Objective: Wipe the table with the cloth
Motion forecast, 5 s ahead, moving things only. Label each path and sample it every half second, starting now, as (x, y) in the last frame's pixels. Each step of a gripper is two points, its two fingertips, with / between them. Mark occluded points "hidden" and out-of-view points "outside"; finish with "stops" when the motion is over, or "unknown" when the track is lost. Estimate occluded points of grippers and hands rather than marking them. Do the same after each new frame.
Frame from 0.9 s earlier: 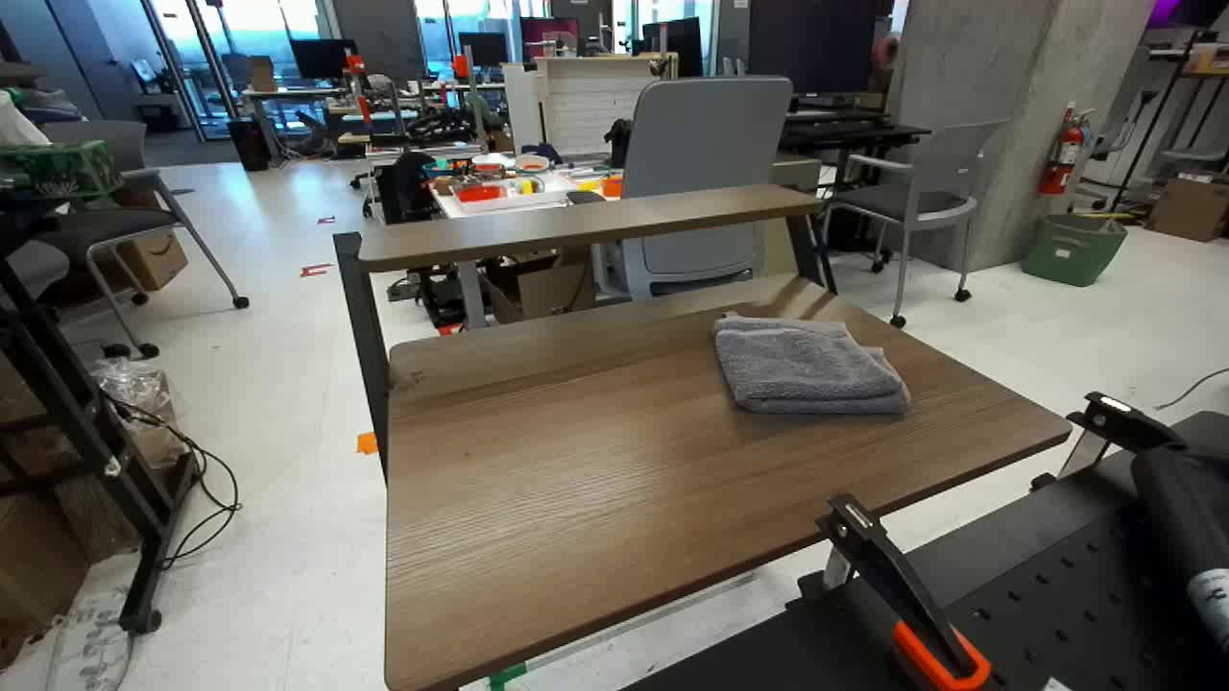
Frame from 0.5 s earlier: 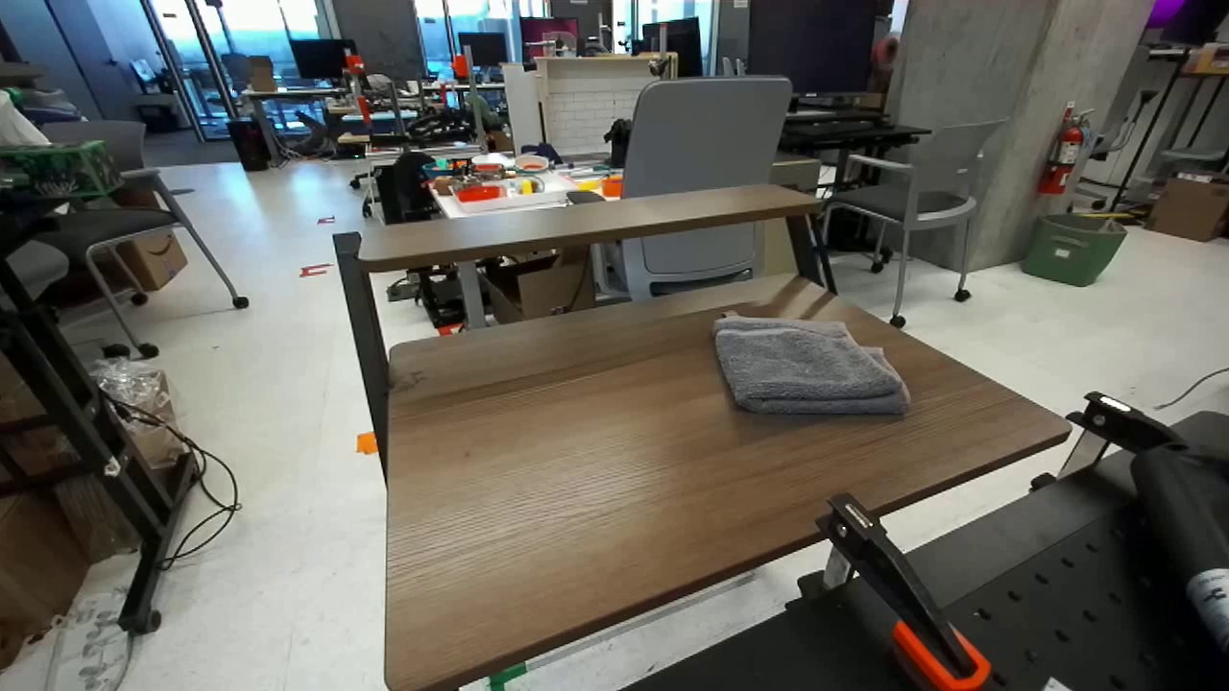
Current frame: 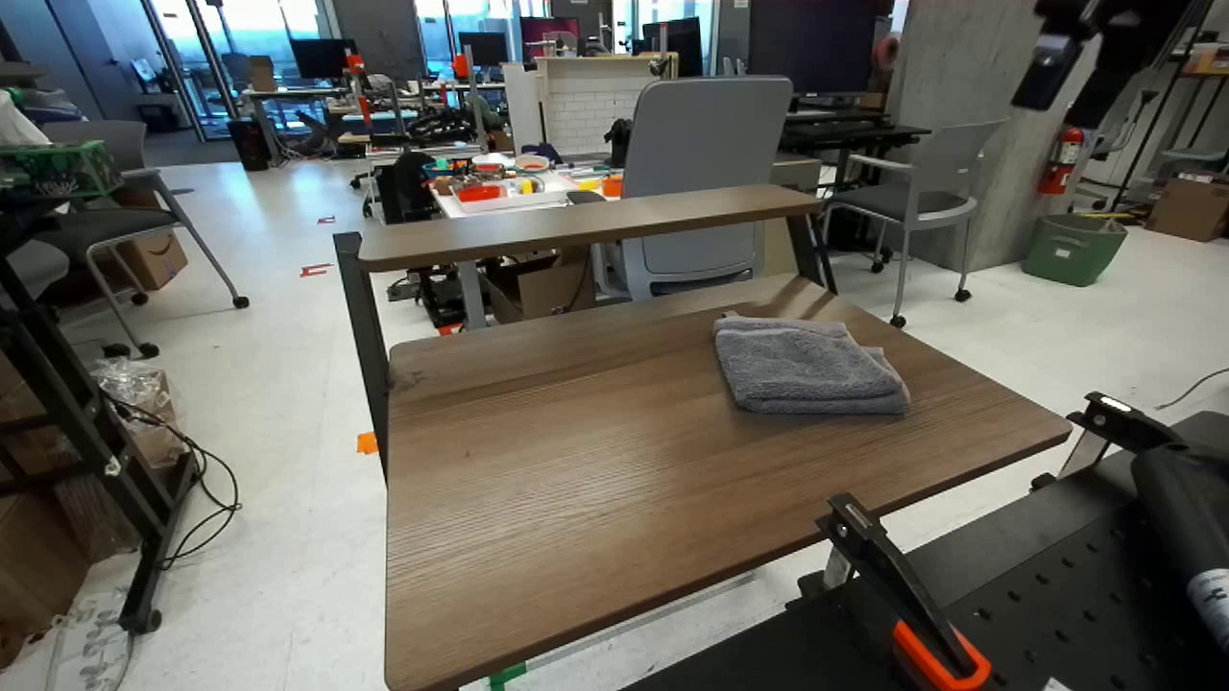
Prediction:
gray folded cloth: (808, 367) (808, 367) (808, 367) (796, 365) (743, 369) (668, 385) (634, 396) (622, 401) (610, 407) (616, 404) (629, 398)
gripper: (1078, 127)/(1033, 112) (963, 232)/(903, 235) (903, 324)/(846, 331) (861, 368)/(807, 381) (801, 378)/(750, 397) (726, 394)/(678, 423) (680, 402)/(633, 436) (670, 381)/(626, 414) (662, 332)/(616, 362) (658, 350)/(612, 382) (664, 403)/(621, 439)

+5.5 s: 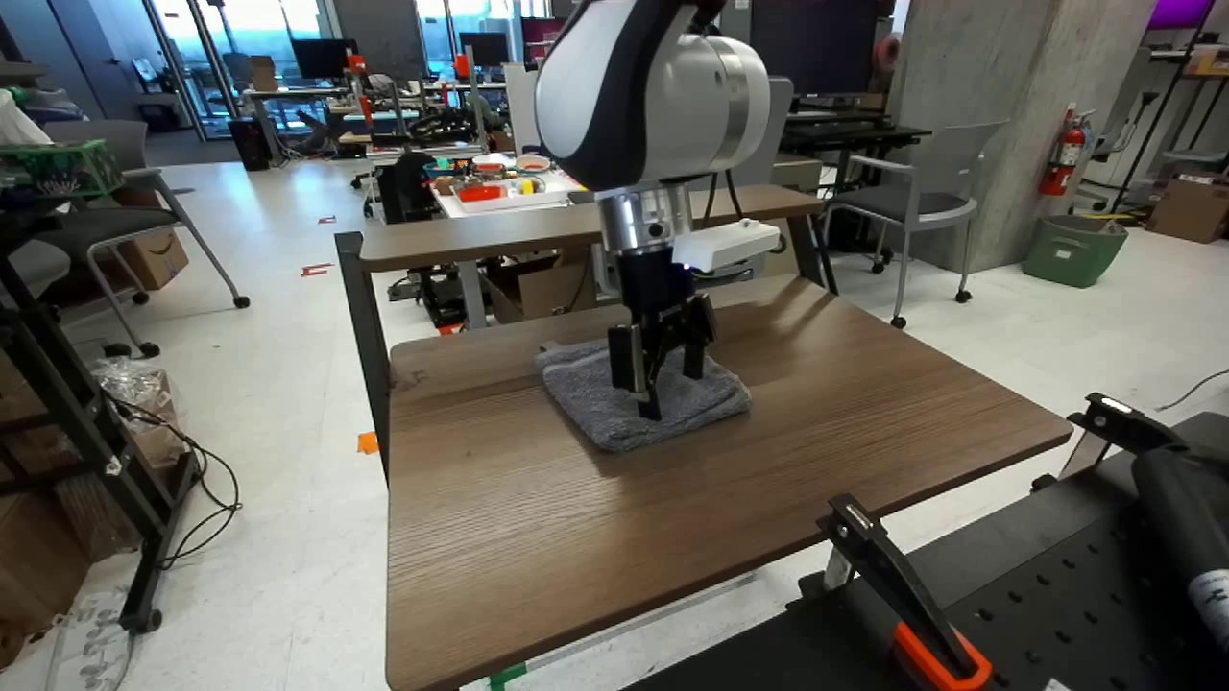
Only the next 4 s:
gray folded cloth: (643, 392) (726, 366) (808, 340) (808, 340) (808, 340) (808, 340) (808, 340) (792, 341) (724, 357)
gripper: (697, 390)/(656, 422) (793, 367)/(750, 385) (853, 361)/(807, 368) (858, 318)/(811, 325) (871, 258)/(819, 273) (868, 283)/(815, 303) (870, 306)/(819, 326) (830, 332)/(782, 353) (761, 357)/(717, 384)

